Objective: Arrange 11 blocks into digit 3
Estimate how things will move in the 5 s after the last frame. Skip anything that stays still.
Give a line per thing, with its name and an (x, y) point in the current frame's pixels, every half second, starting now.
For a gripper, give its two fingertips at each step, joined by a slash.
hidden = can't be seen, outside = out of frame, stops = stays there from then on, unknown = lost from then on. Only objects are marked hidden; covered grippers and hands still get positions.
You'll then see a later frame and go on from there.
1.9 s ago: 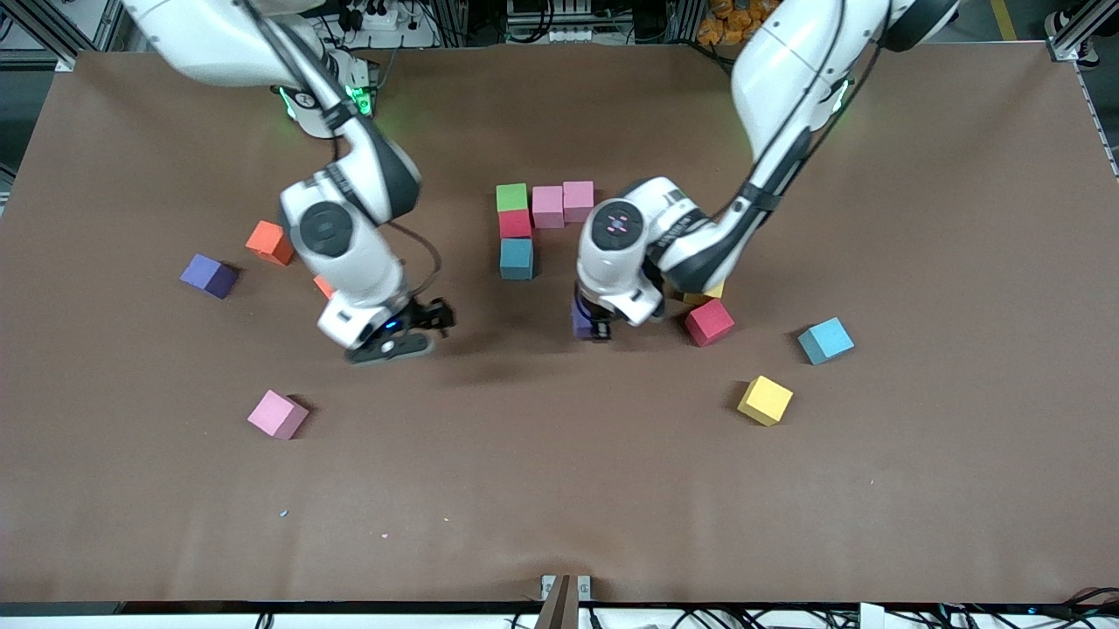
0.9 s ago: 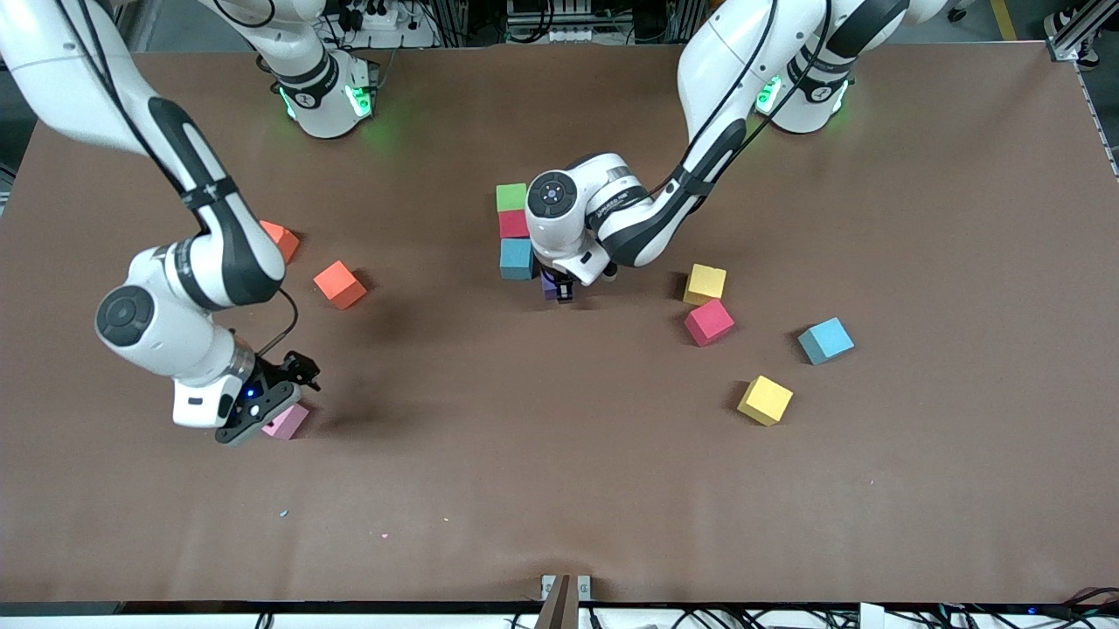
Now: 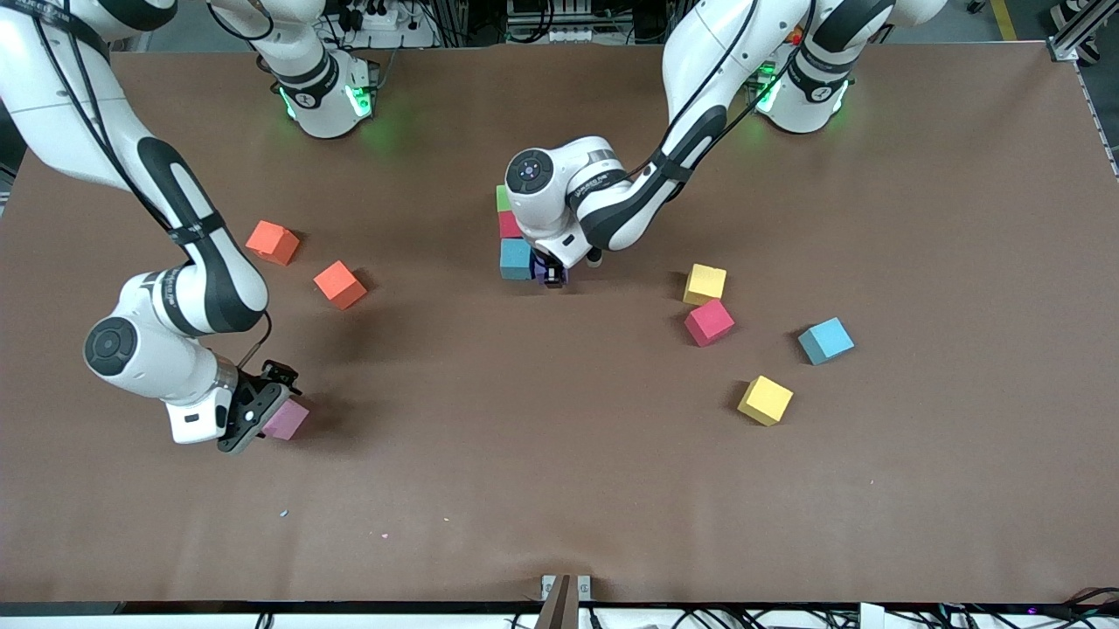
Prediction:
pink cube: (285, 416) (287, 414) (298, 412) (320, 407) (355, 393) (407, 366) (468, 330) (504, 298) (513, 288) (516, 287) (521, 281)
robot's left gripper: (558, 281)/(558, 256) (558, 284)/(559, 259) (554, 282)/(555, 258) (552, 283)/(554, 258) (550, 288)/(554, 250) (560, 286)/(569, 245) (648, 339)/(663, 294) (704, 349)/(730, 310) (697, 339)/(728, 306) stops
robot's right gripper: (261, 433)/(295, 394) (269, 431)/(301, 394) (284, 426)/(305, 402) (303, 423)/(326, 401) (339, 407)/(364, 389) (387, 382)/(415, 370) (452, 337)/(481, 333) (486, 305)/(515, 304) (494, 297)/(523, 297) stops

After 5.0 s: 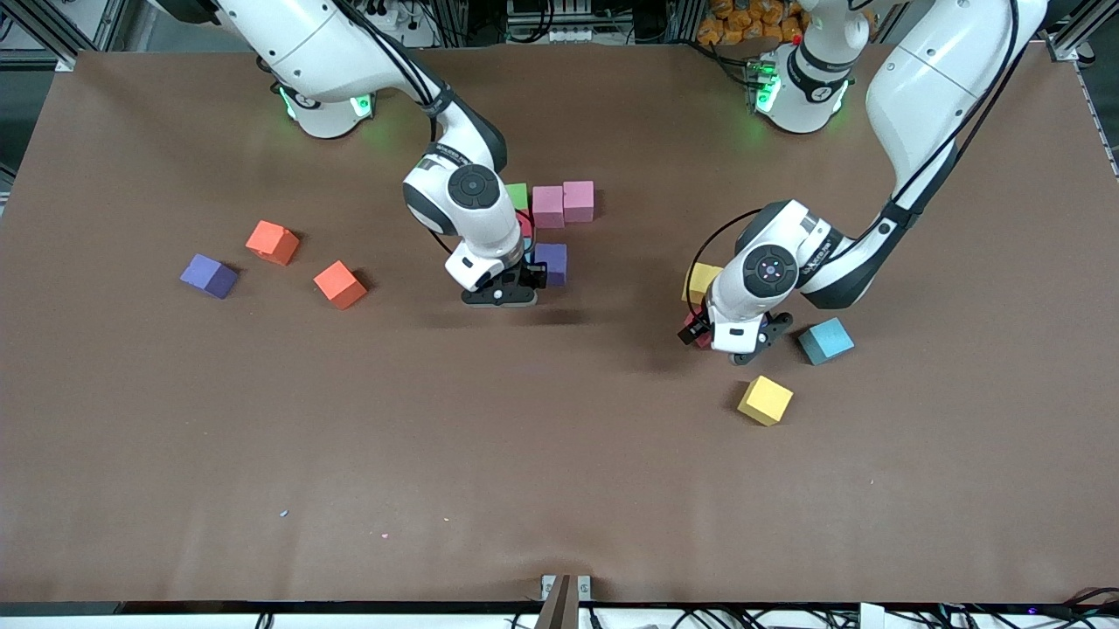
red cube: (705, 327) (705, 327) (706, 327) (703, 333) (658, 311) (612, 276) (591, 267) (585, 266) stops
robot's left gripper: (690, 335)/(723, 306) (690, 334)/(724, 307) (692, 333)/(721, 311) (695, 346)/(713, 323) (650, 322)/(661, 296) (606, 286)/(611, 259) (587, 281)/(590, 254) (582, 281)/(583, 254) stops
robot's right gripper: (503, 295)/(531, 294) (500, 296)/(528, 295) (490, 300)/(528, 299) (482, 313)/(527, 314) (429, 340)/(477, 343) (337, 375)/(388, 368) (289, 383)/(339, 366) (314, 345)/(358, 326) (304, 315)/(343, 288) (302, 309)/(339, 280) (313, 306)/(348, 278)

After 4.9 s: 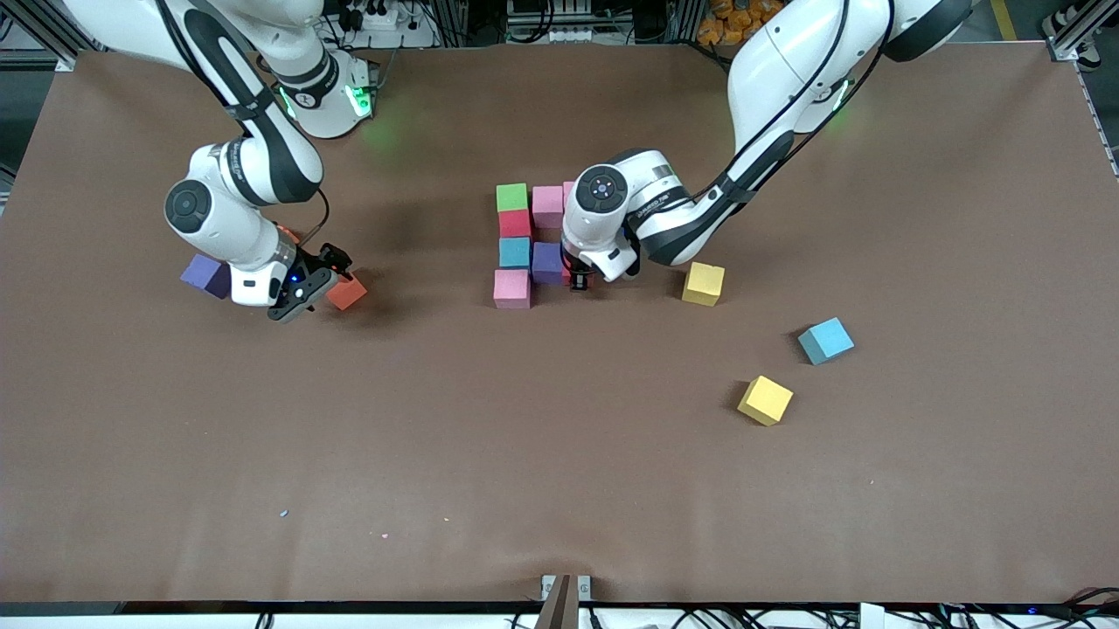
orange cube: (343, 288) (343, 290) (343, 290) (342, 293) (342, 305) (367, 318) (417, 323) (463, 330) (503, 335) (509, 332) (511, 326)
robot's left gripper: (575, 284)/(575, 257) (574, 283)/(575, 257) (574, 283)/(575, 257) (574, 282)/(574, 256) (571, 280)/(572, 254) (574, 293)/(573, 251) (580, 279)/(580, 236) (612, 295)/(619, 249) (679, 348)/(697, 304) (730, 385)/(751, 342) (763, 407)/(781, 362)
robot's right gripper: (311, 306)/(347, 278) (319, 306)/(354, 278) (323, 306)/(357, 278) (333, 303)/(356, 284) (328, 316)/(350, 300) (351, 331)/(377, 317) (401, 332)/(427, 322) (446, 340)/(472, 335) (486, 344)/(513, 343) (494, 343)/(521, 342) (493, 338)/(520, 338)

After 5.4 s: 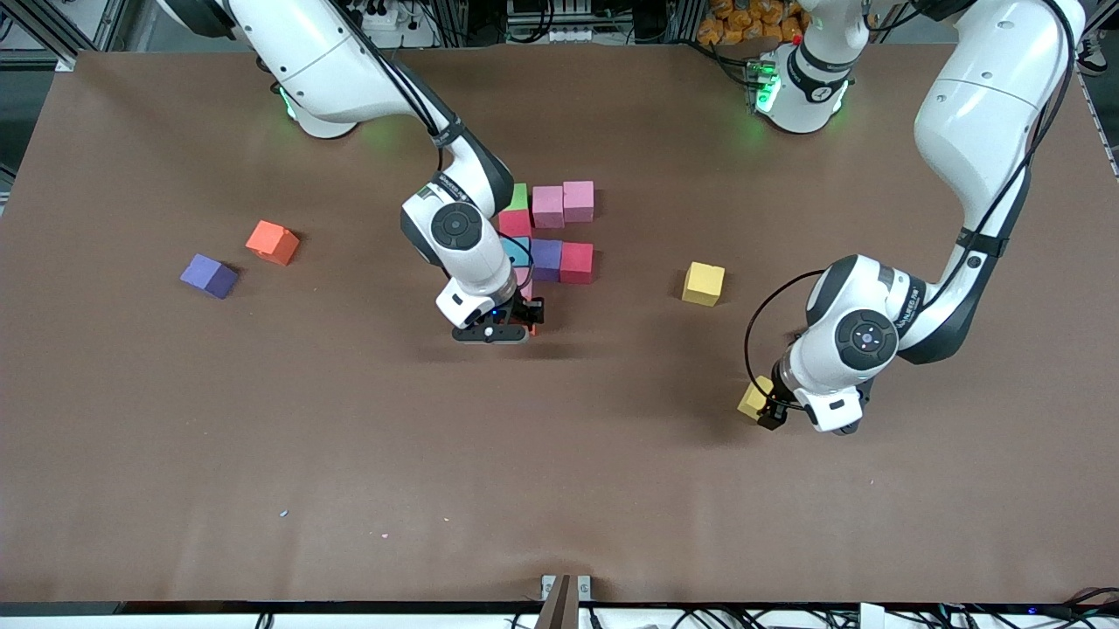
yellow cube: (764, 400) (764, 400) (764, 400) (756, 401) (721, 395) (689, 384) (663, 372) (640, 362) (612, 351) (583, 337) (560, 324)
robot's left gripper: (765, 415)/(781, 371) (763, 422)/(779, 378) (757, 423)/(773, 381) (759, 422)/(769, 395) (725, 417)/(732, 390) (680, 396)/(684, 369) (663, 388)/(664, 360) (643, 381)/(643, 354) (615, 374)/(613, 347) (581, 347)/(579, 321) (558, 336)/(557, 310)
robot's right gripper: (503, 328)/(530, 327) (500, 329)/(527, 328) (495, 331)/(522, 330) (495, 328)/(521, 328) (495, 328)/(522, 327) (497, 326)/(524, 326) (501, 323)/(527, 322) (496, 322)/(531, 322) (476, 331)/(522, 332) (411, 337)/(460, 334) (335, 346)/(386, 336)

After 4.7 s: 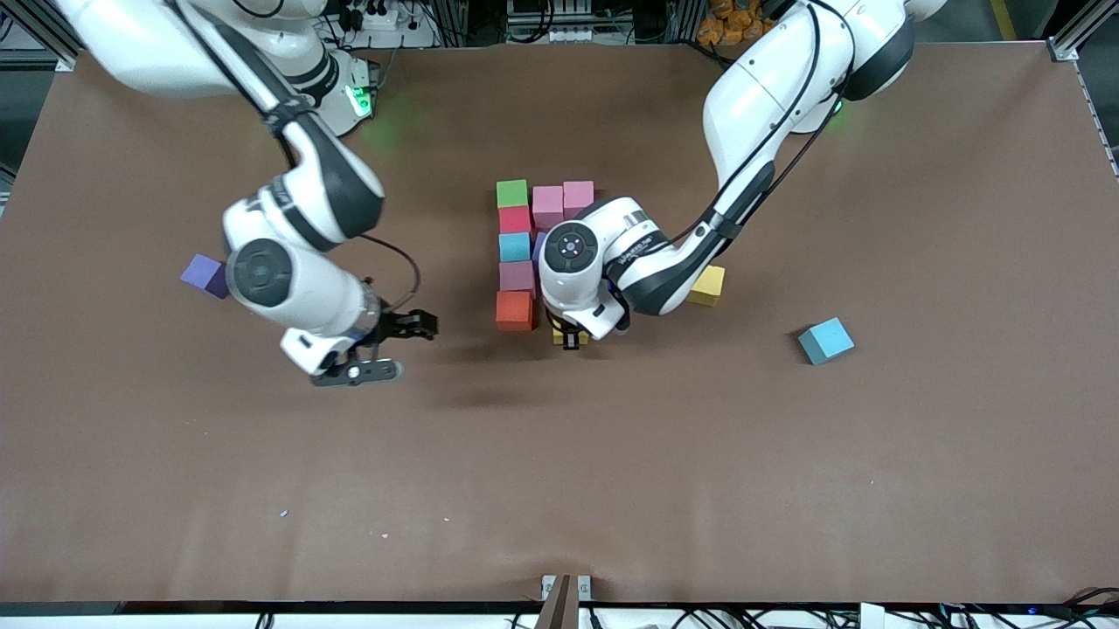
yellow cube: (570, 328) (554, 321) stops
robot's left gripper: (570, 341)/(569, 315) (552, 335)/(552, 310) (547, 333)/(546, 308) (546, 334)/(546, 306) (556, 335)/(555, 291) (585, 335)/(588, 288) (637, 326)/(646, 279) (676, 305)/(688, 263) (707, 302)/(717, 260) (699, 300)/(710, 258) (693, 300)/(704, 259)
robot's right gripper: (380, 341)/(430, 335) (299, 345)/(350, 332) (204, 333)/(260, 315) (156, 316)/(216, 293) (178, 306)/(239, 281) (187, 303)/(248, 276) (181, 295)/(243, 273) (110, 274)/(179, 256) (89, 262)/(160, 245) (78, 262)/(150, 246) (79, 257)/(152, 244)

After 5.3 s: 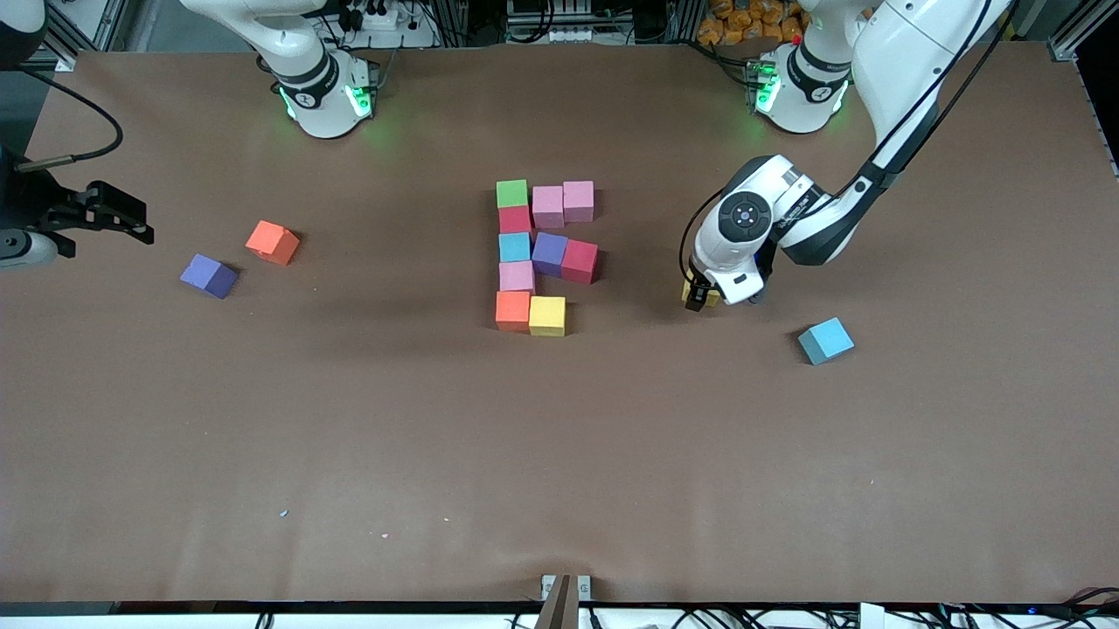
yellow cube: (701, 290) (698, 302) (653, 315) (612, 317) (595, 312) (592, 303) (587, 290) (585, 283) (590, 291) (596, 308) (592, 317)
robot's left gripper: (693, 300)/(704, 260) (698, 309)/(703, 284) (648, 326)/(650, 299) (605, 331)/(607, 305) (593, 324)/(597, 298) (593, 315)/(598, 289) (588, 303)/(594, 278) (587, 293)/(593, 268) (592, 298)/(597, 273) (599, 321)/(602, 294) (586, 328)/(587, 302)

